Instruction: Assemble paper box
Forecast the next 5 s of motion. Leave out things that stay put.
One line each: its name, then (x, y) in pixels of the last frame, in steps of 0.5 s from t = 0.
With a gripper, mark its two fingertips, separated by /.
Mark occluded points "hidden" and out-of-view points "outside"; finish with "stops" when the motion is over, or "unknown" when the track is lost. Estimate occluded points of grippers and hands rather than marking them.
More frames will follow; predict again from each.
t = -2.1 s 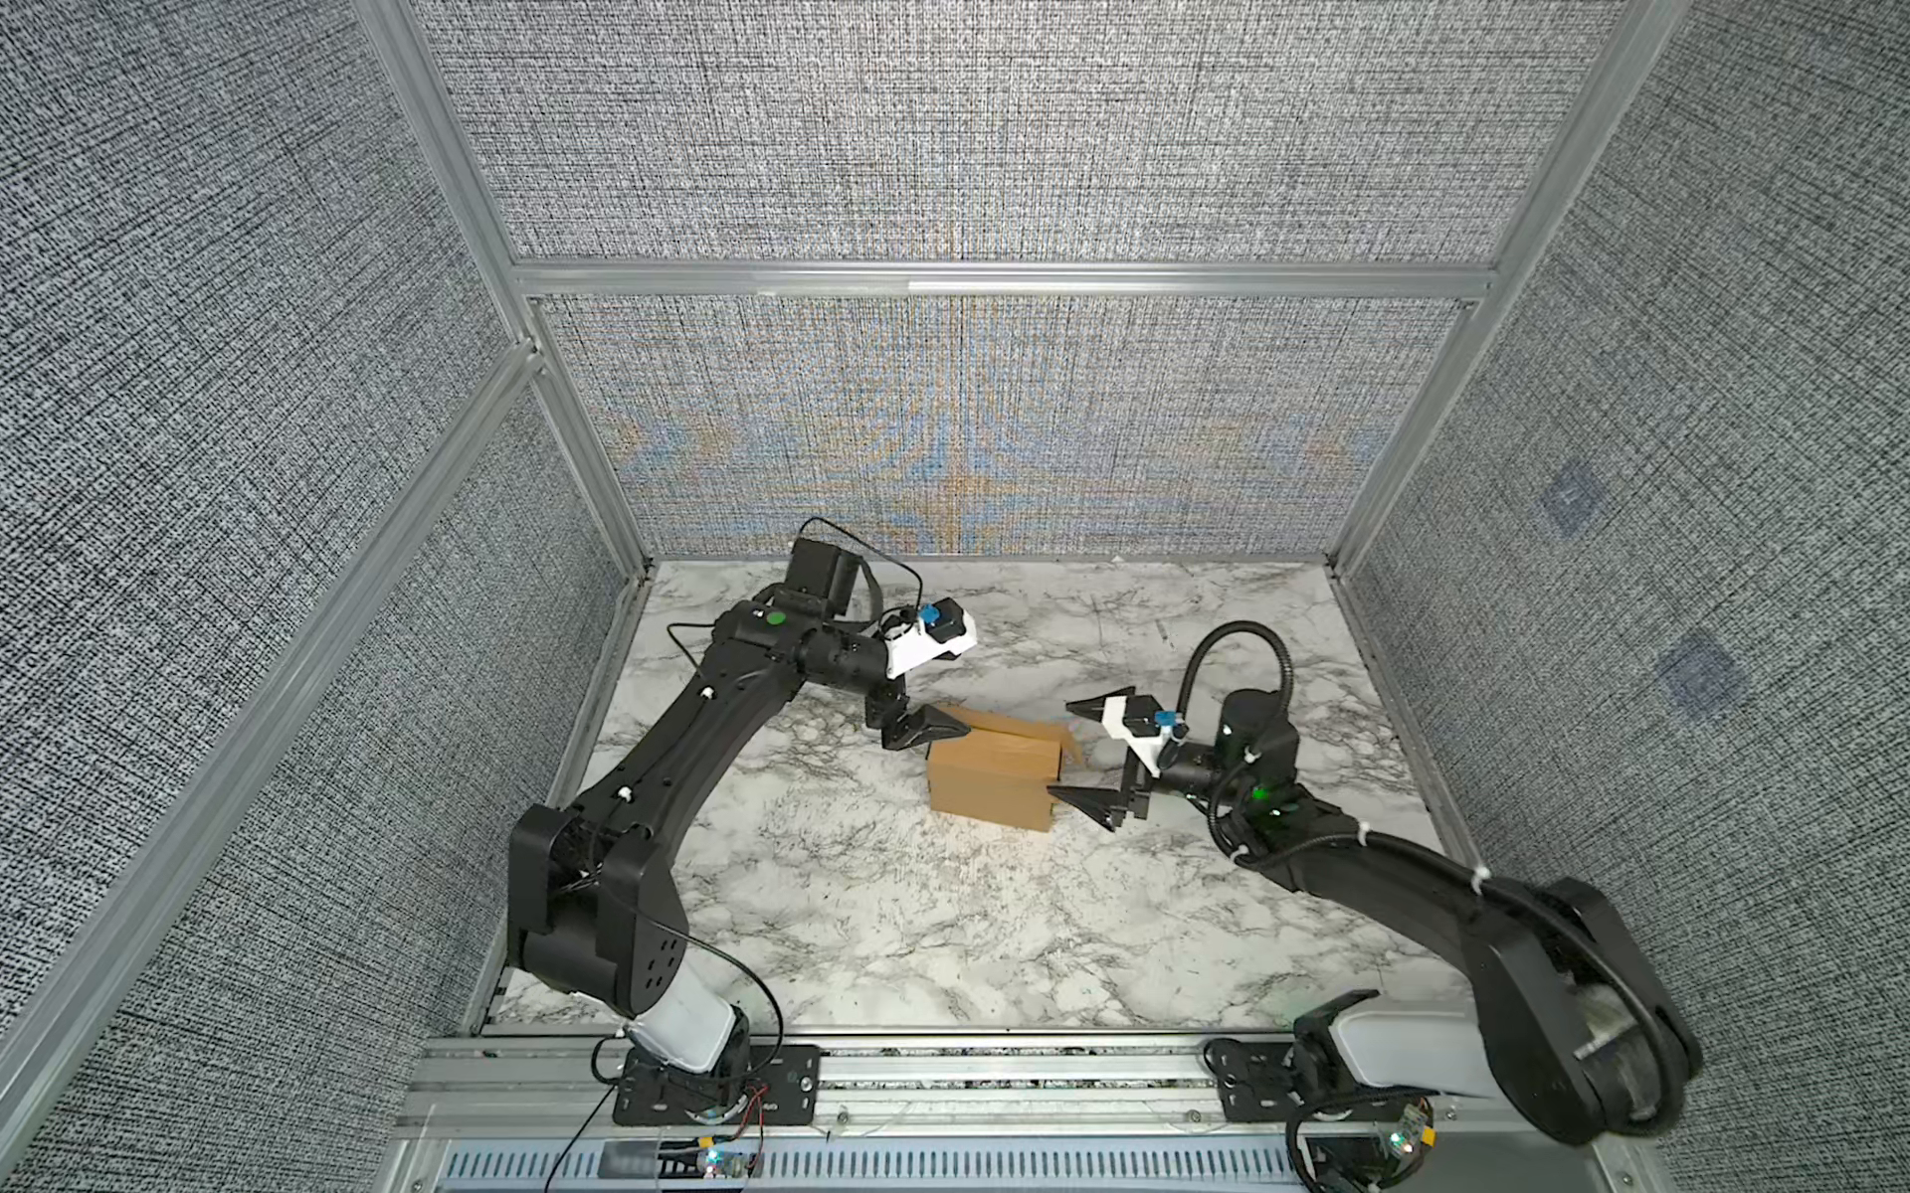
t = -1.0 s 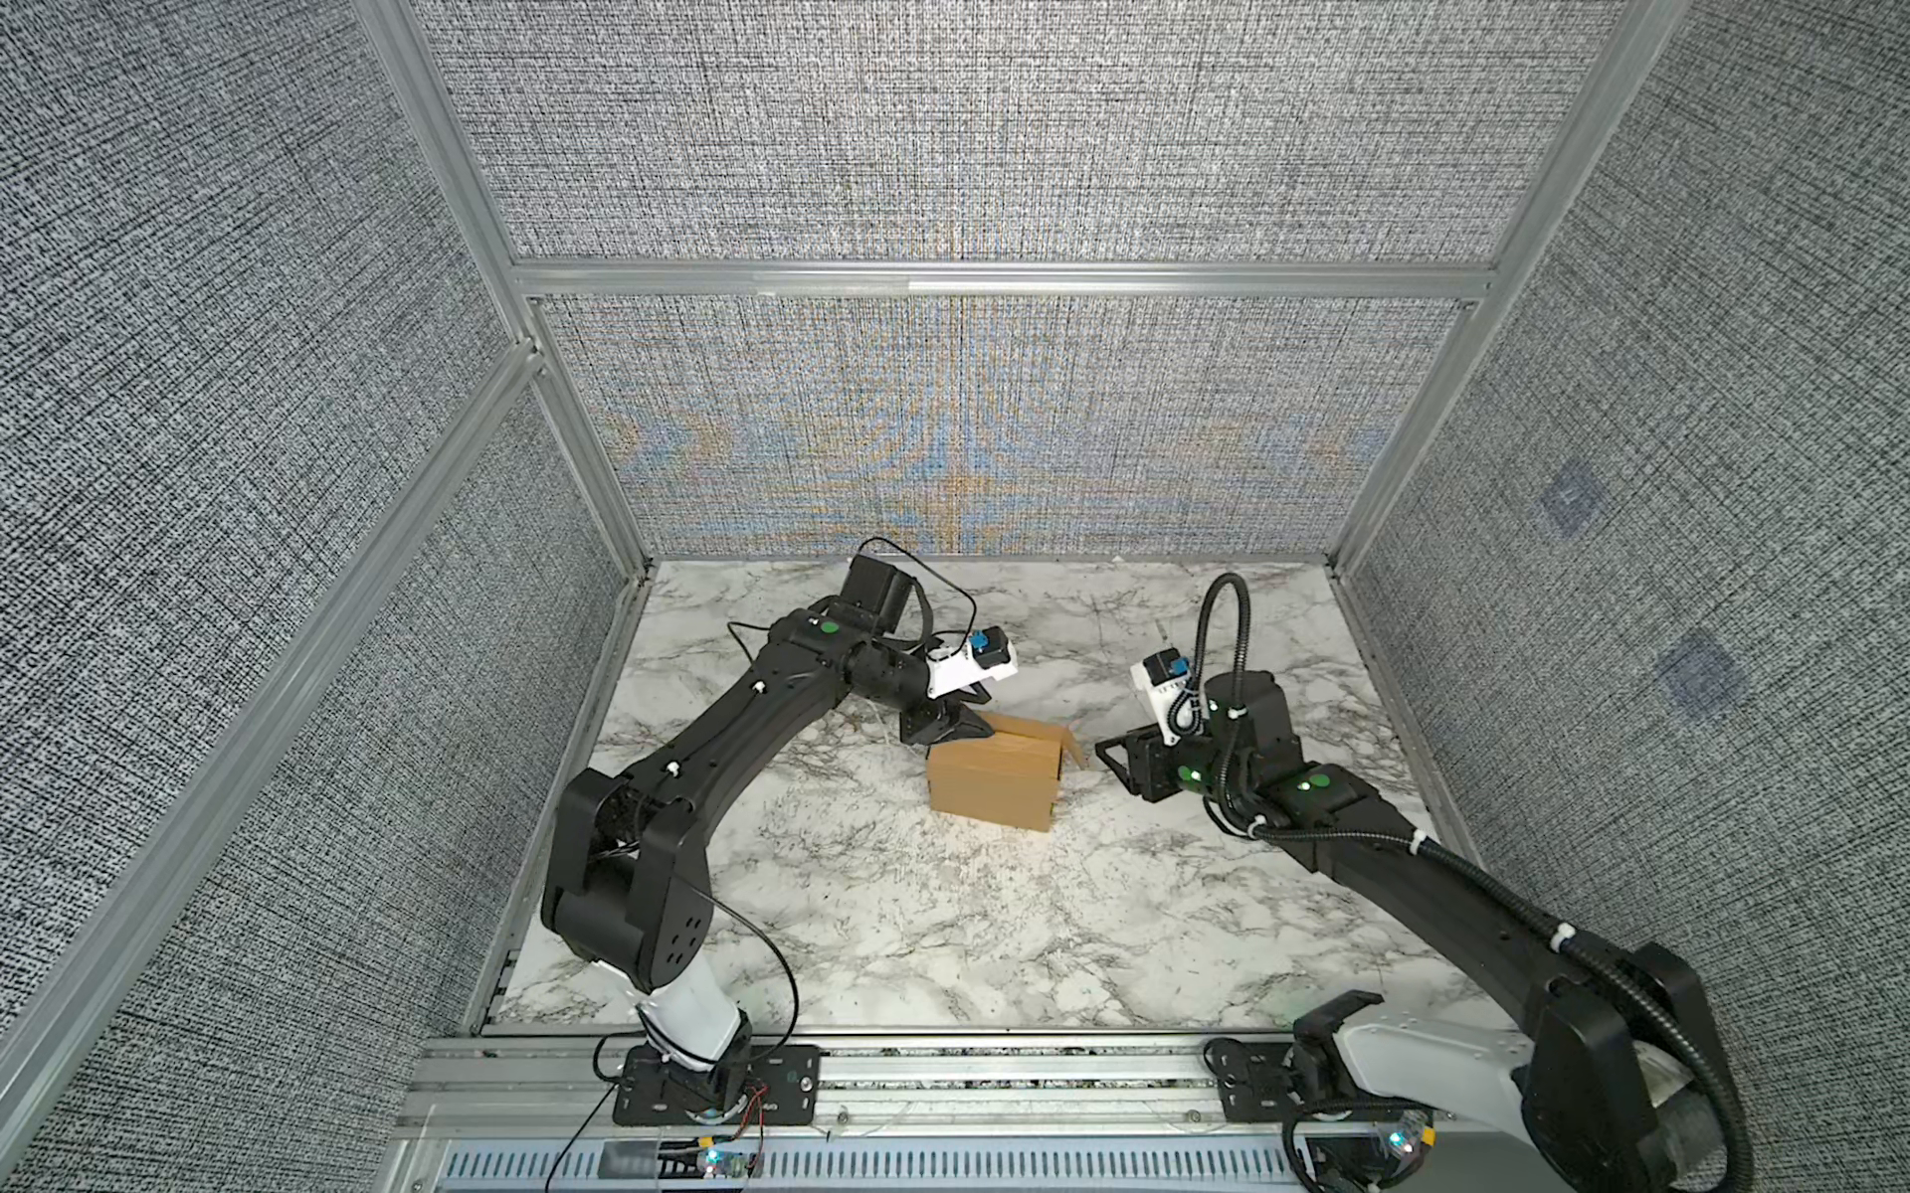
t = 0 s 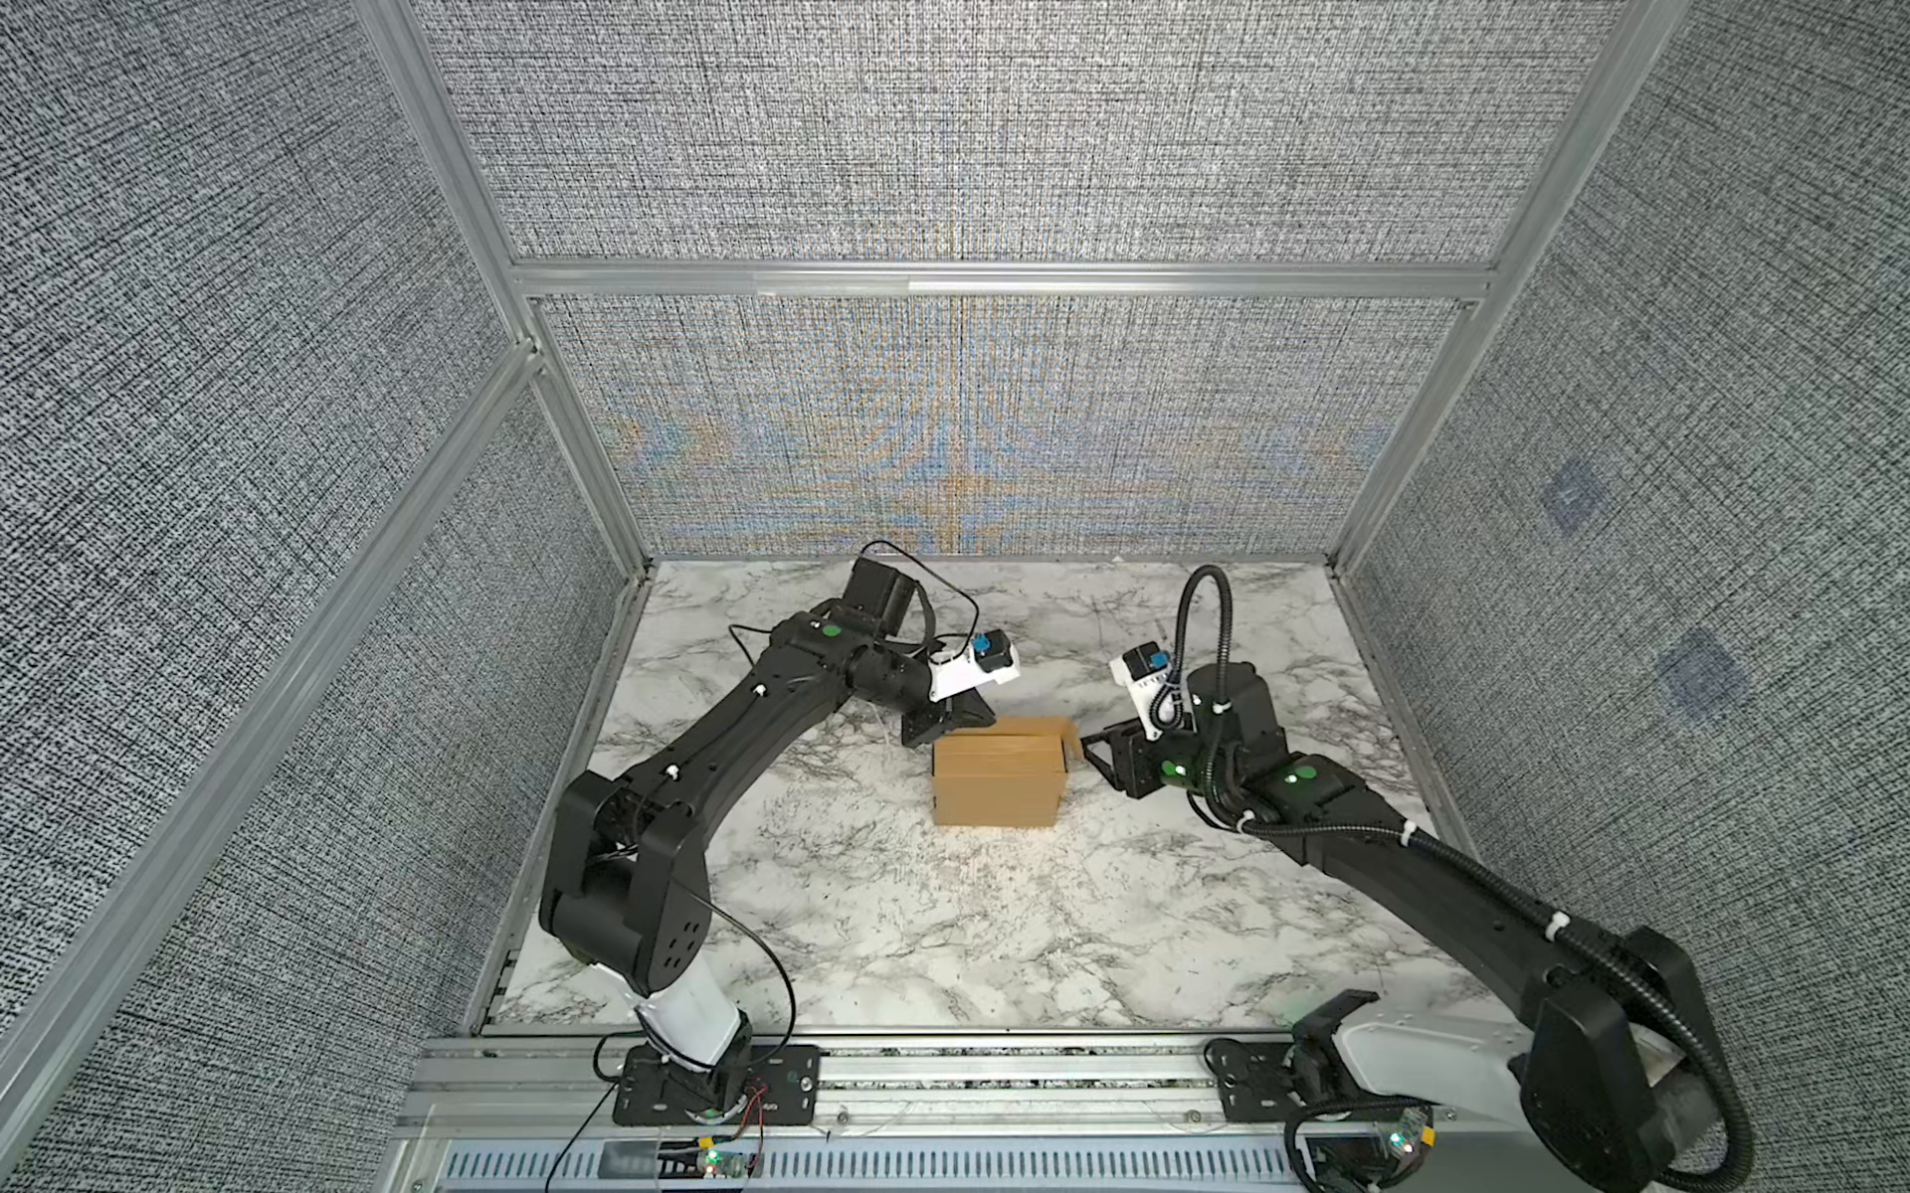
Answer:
robot's left gripper: (991, 717)/(992, 722) (992, 720)/(993, 725) (993, 720)/(993, 724) (995, 721)/(996, 726) (997, 722)/(997, 727) (998, 724)/(999, 730) (998, 724)/(999, 729) (998, 713)/(1000, 741) (940, 661)/(957, 708) (887, 708)/(907, 744) (902, 730)/(920, 753)
robot's right gripper: (1078, 744)/(1102, 733) (1070, 744)/(1091, 735) (1087, 722)/(1108, 717) (1073, 736)/(1091, 734) (1069, 738)/(1075, 738) (1070, 736)/(1071, 736) (1072, 742)/(1073, 742) (1069, 735)/(1087, 734) (1042, 699)/(1075, 678) (994, 720)/(1008, 685) (996, 735)/(1007, 705)

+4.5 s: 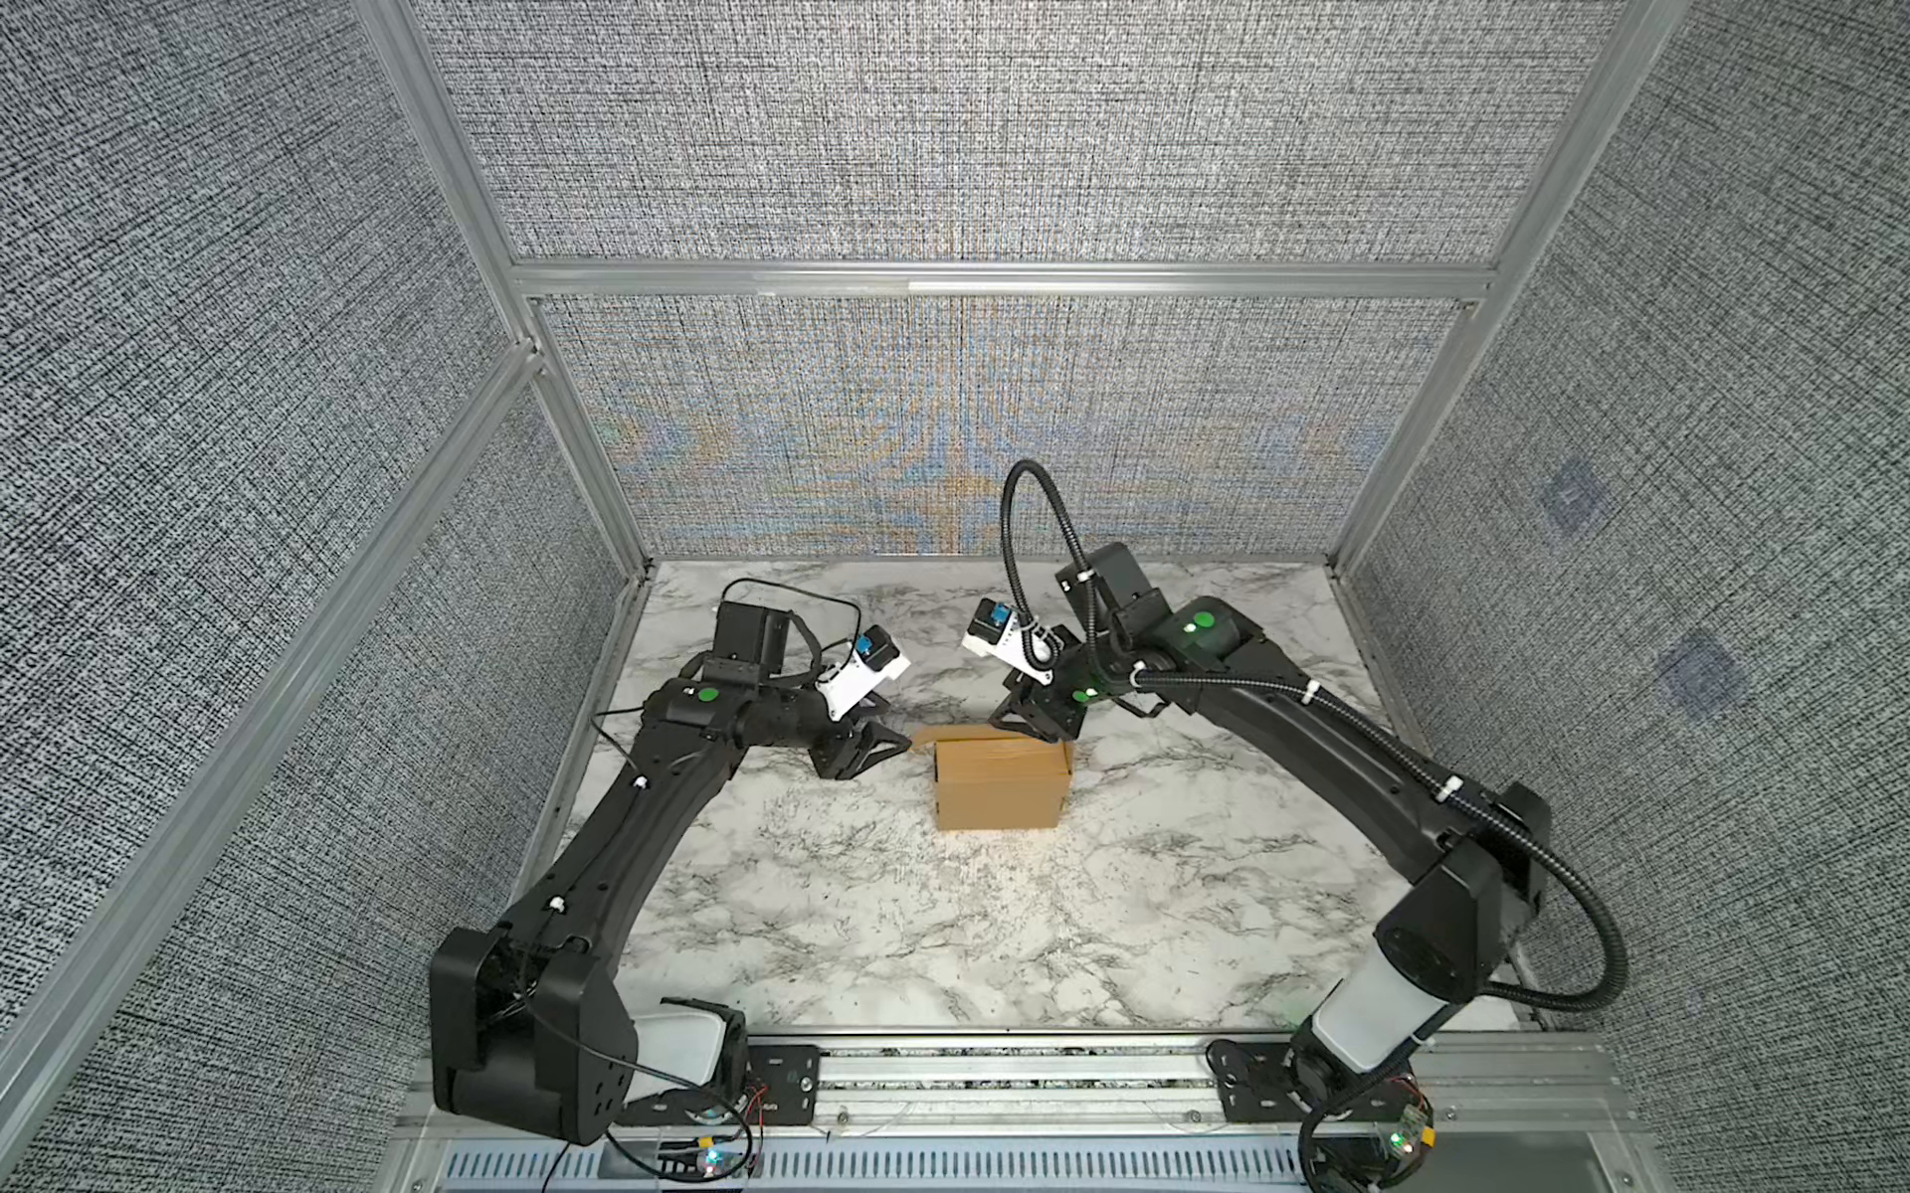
robot's left gripper: (887, 708)/(907, 744) (902, 730)/(920, 753) (915, 742)/(929, 759) (911, 742)/(920, 750) (921, 743)/(925, 747) (926, 737)/(934, 743) (913, 682)/(933, 701) (920, 670)/(936, 697) (929, 668)/(941, 694) (938, 691)/(942, 701) (947, 703)/(948, 705)
robot's right gripper: (994, 720)/(1008, 685) (996, 735)/(1007, 705) (999, 732)/(1007, 710) (1001, 729)/(1007, 714) stops

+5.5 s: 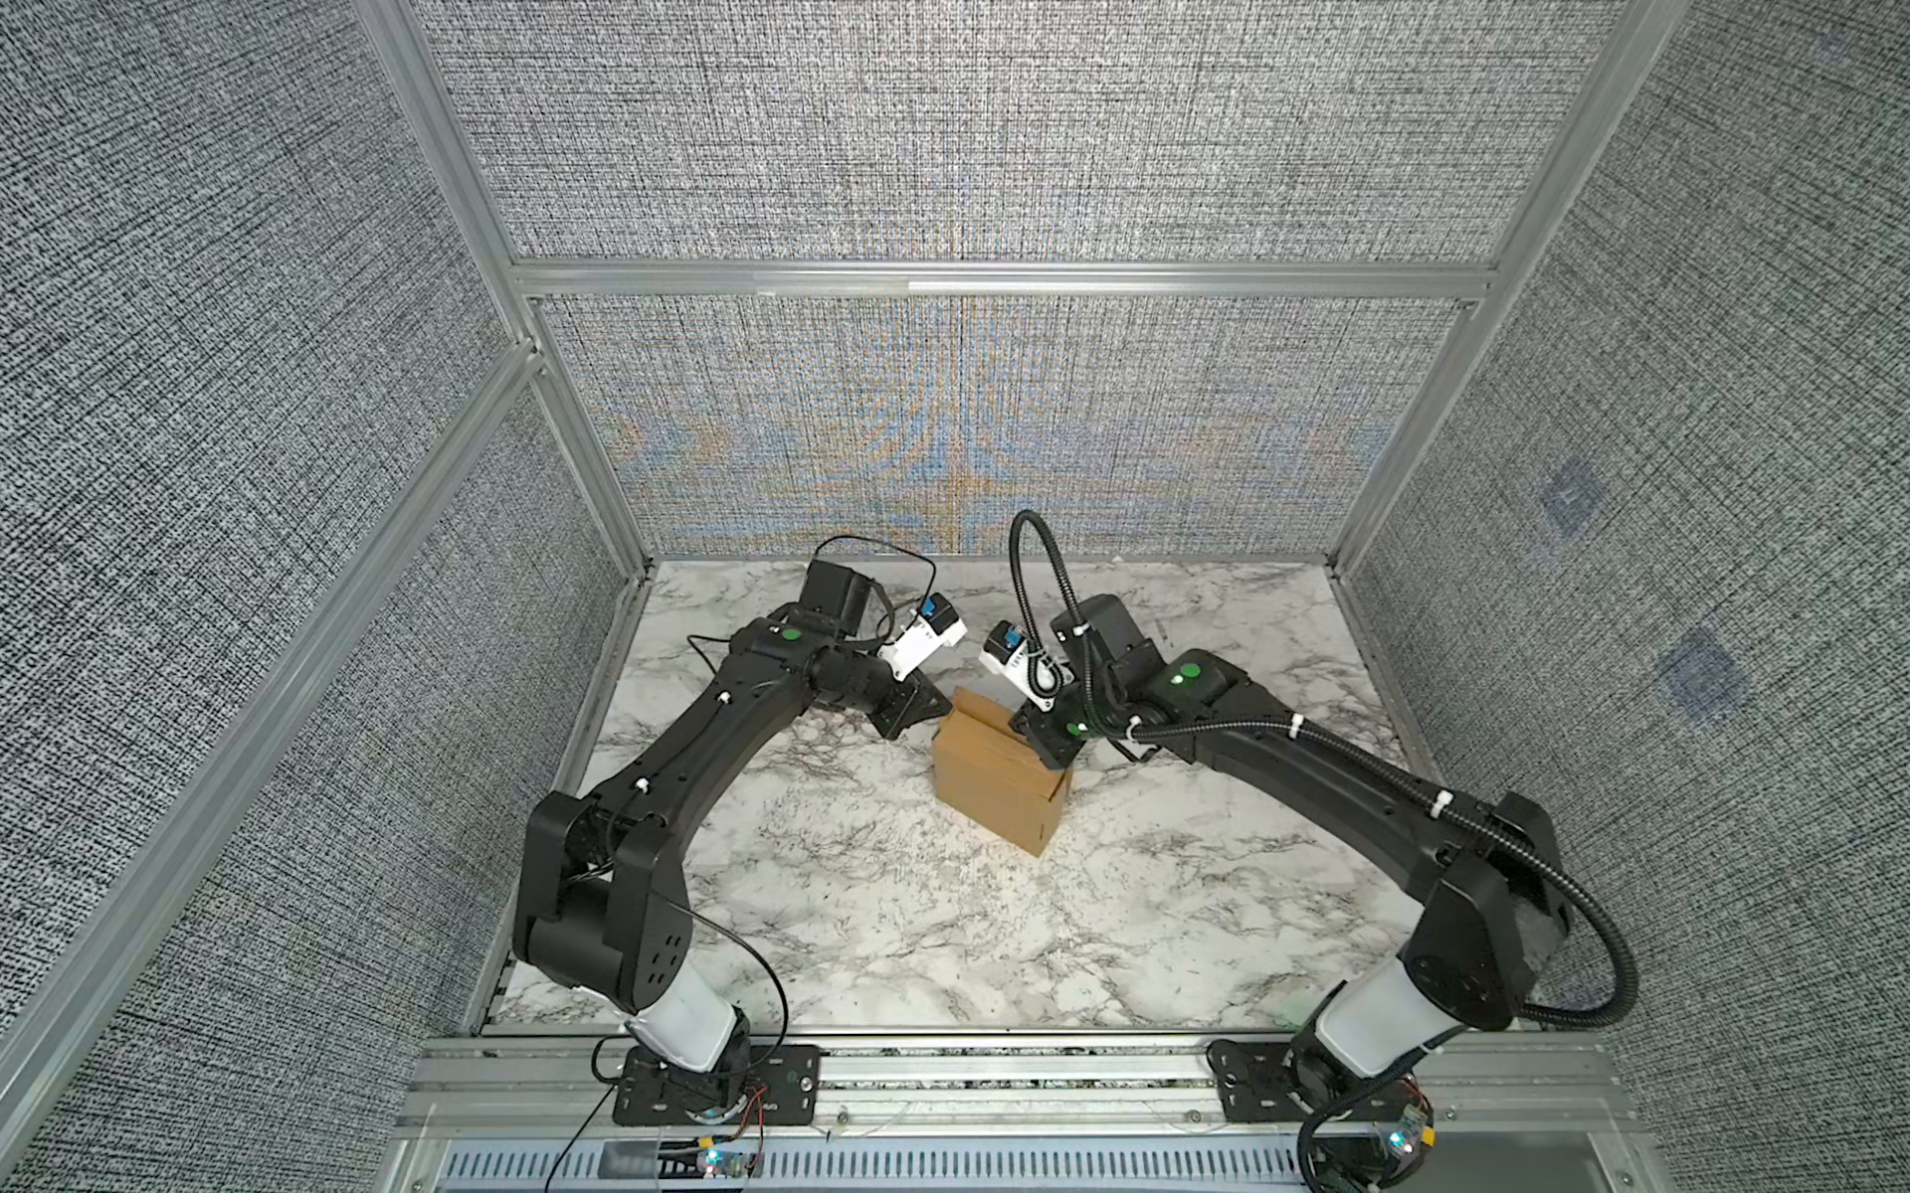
robot's right gripper: (1014, 724)/(1015, 723) (1010, 730)/(1019, 719) (1049, 726)/(1072, 703) (1058, 756)/(1086, 750) (1064, 772)/(1081, 772) (1074, 775)/(1075, 775) stops

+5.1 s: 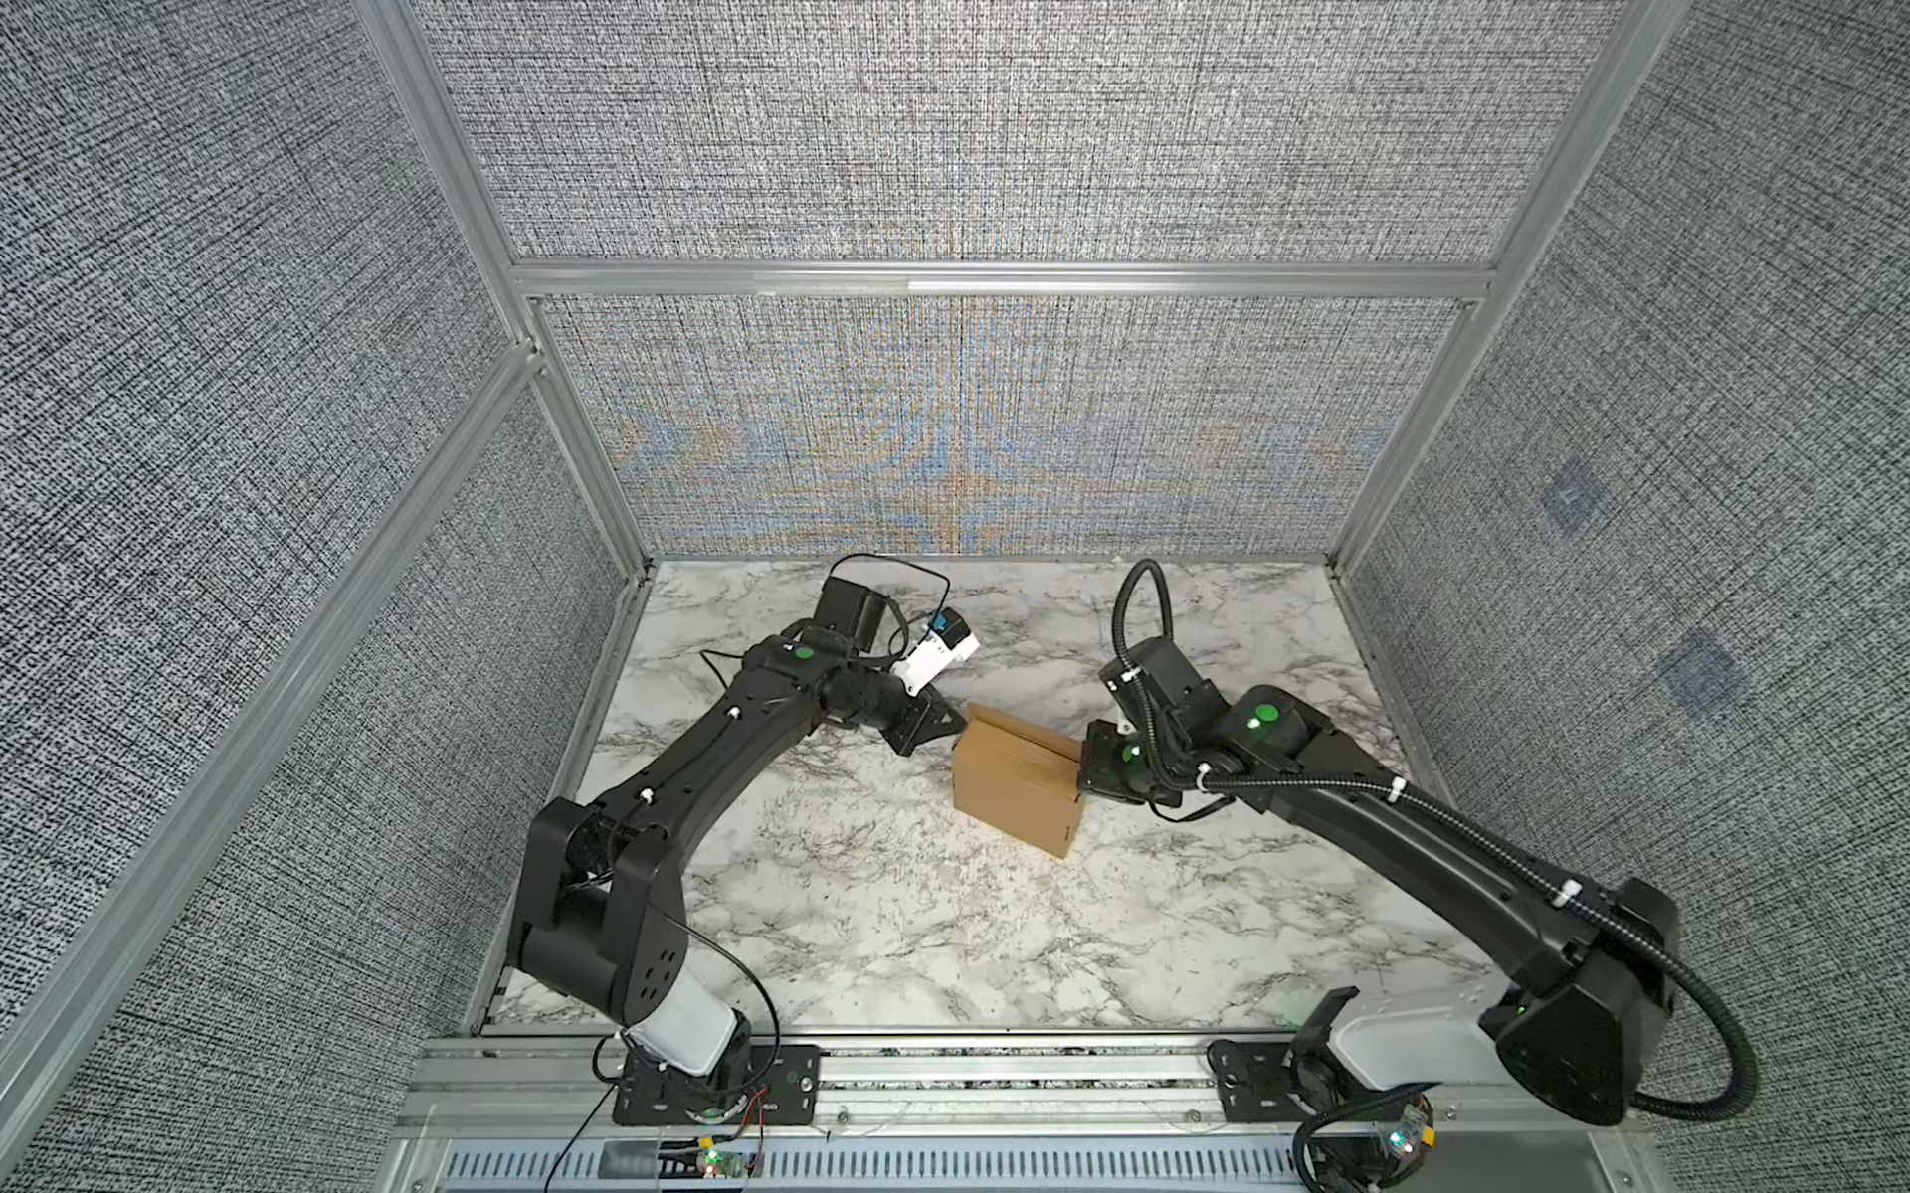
robot's left gripper: (962, 726)/(962, 727) (962, 730)/(963, 731) (963, 735)/(964, 736) (958, 727)/(965, 736) (952, 710)/(965, 726) (959, 699)/(972, 713) (955, 709)/(967, 730) (993, 666)/(972, 751) (1018, 709)/(980, 784) stops
robot's right gripper: (1085, 774)/(1087, 774) (1084, 781)/(1085, 782) (1076, 780)/(1097, 784) (1077, 717)/(1093, 718) (1029, 715)/(1034, 715) (1030, 738)/(1034, 738) (1039, 711)/(1059, 708) (1057, 713)/(1075, 712) (1063, 718)/(1082, 718) (1048, 726)/(1066, 725) (1040, 735)/(1058, 734)

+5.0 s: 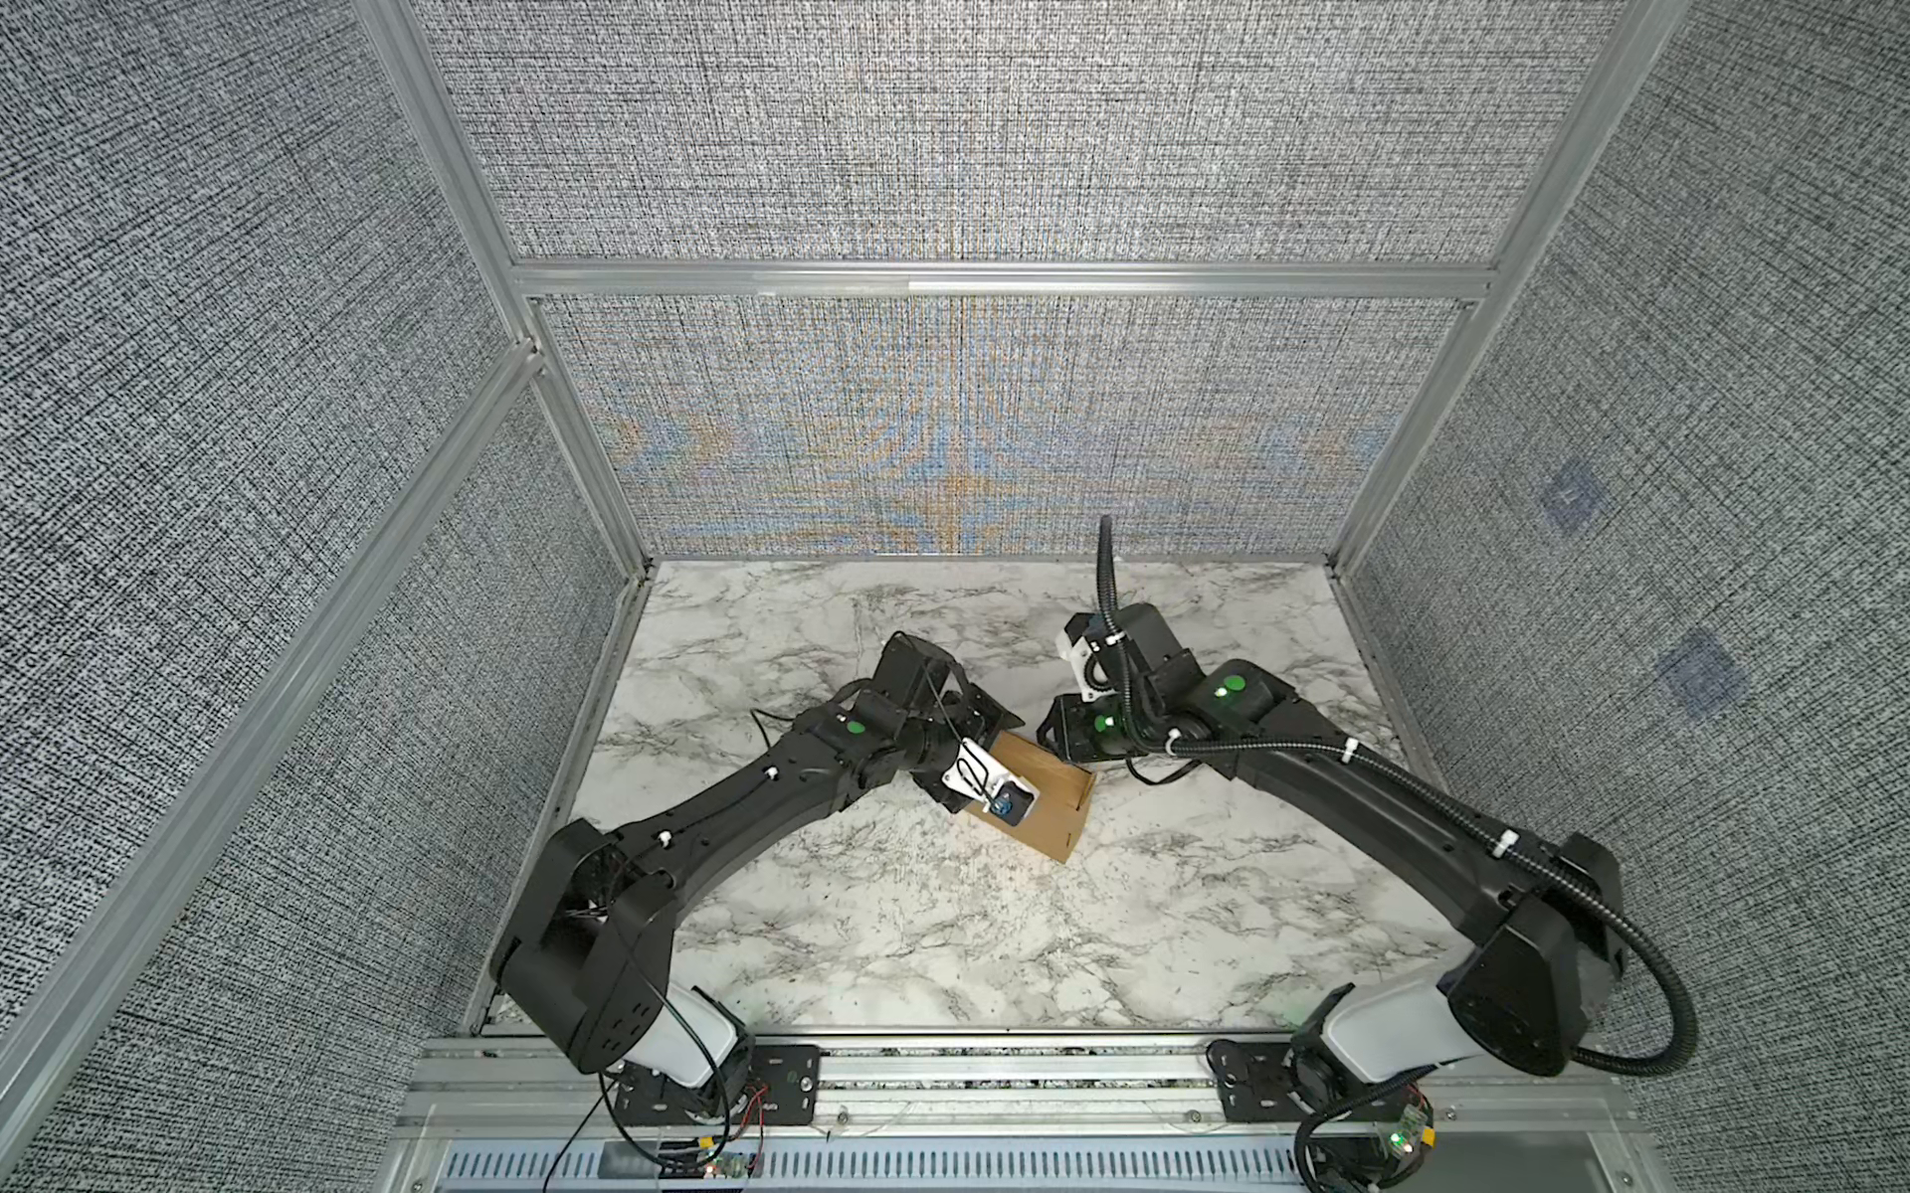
robot's left gripper: (1020, 722)/(988, 780) (1021, 724)/(990, 780) (1022, 724)/(991, 779) (1020, 723)/(988, 778) (1004, 630)/(1007, 711) (921, 634)/(970, 674) (953, 702)/(987, 719) (963, 715)/(988, 728) (963, 727)/(982, 736) (940, 708)/(974, 720) (944, 713)/(974, 719)
robot's right gripper: (1040, 735)/(1058, 734) (1036, 733)/(1054, 732) (1031, 750)/(1035, 749) (1027, 765)/(1031, 764) (1037, 734)/(1048, 733) (1085, 781)/(1116, 790) (1079, 776)/(1106, 792) (1078, 785)/(1093, 795) (1078, 785)/(1090, 793) (1078, 780)/(1089, 786) (1072, 773)/(1083, 778)

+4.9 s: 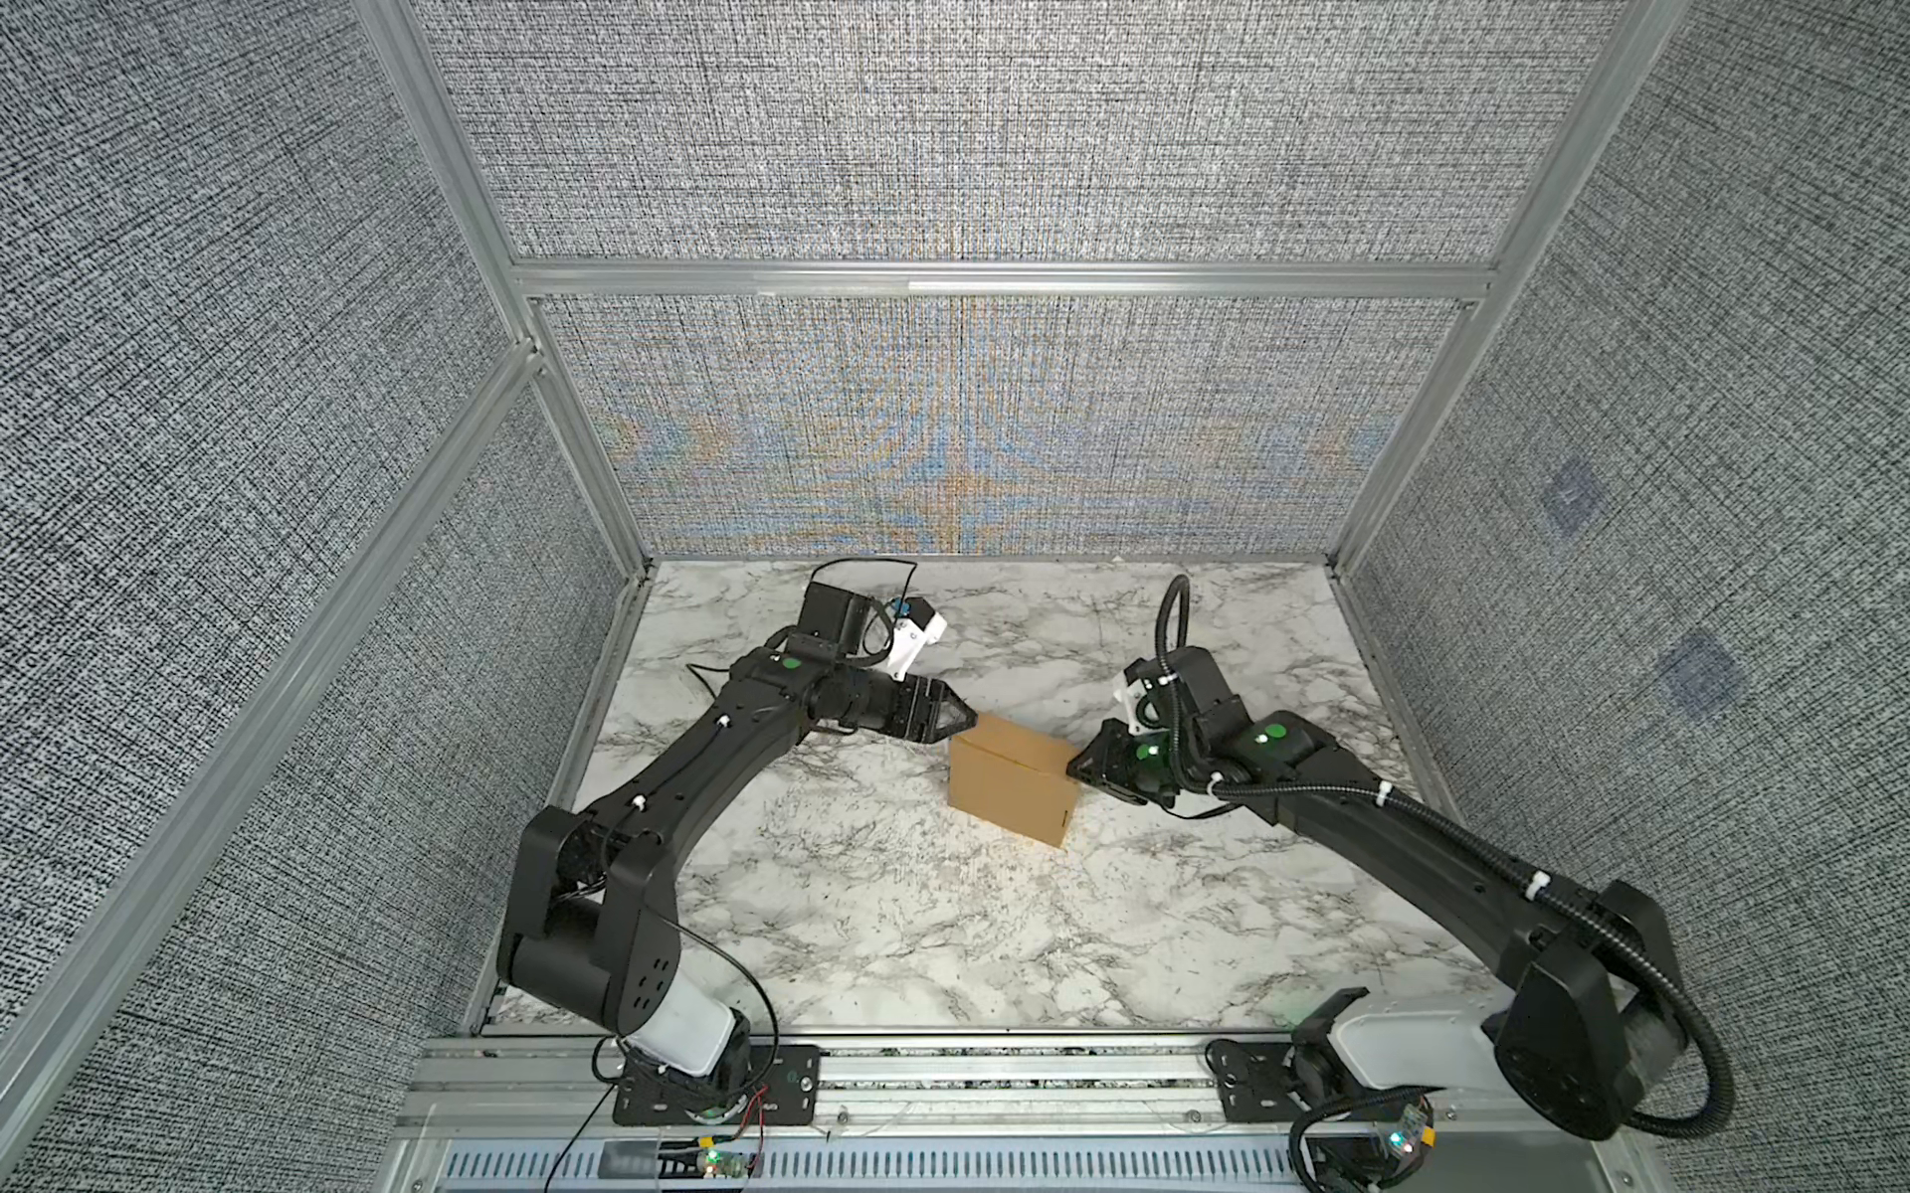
brown cardboard box: (1015, 778) (1012, 778) (1012, 778) (1011, 778) (1009, 775) (1006, 775) (1004, 779) (995, 796) (985, 804) (985, 799) (997, 784)
robot's left gripper: (941, 713)/(974, 720) (948, 734)/(967, 735) (936, 728)/(957, 729) (944, 738)/(955, 738) (940, 716)/(957, 716) (940, 737)/(952, 737) (944, 736)/(950, 736) (925, 770)/(934, 772) (899, 801)/(919, 807) (811, 722)/(854, 731) (778, 711)/(824, 717)
robot's right gripper: (1071, 772)/(1082, 777) (1073, 774)/(1084, 778) (1071, 772)/(1082, 776) (1071, 771)/(1080, 774) (1071, 771)/(1080, 775) (1068, 769)/(1076, 772) (1070, 764)/(1075, 766) (1053, 803)/(1061, 804) (1062, 859)/(1088, 856) (998, 886)/(1055, 868) (1034, 834)/(1083, 826)

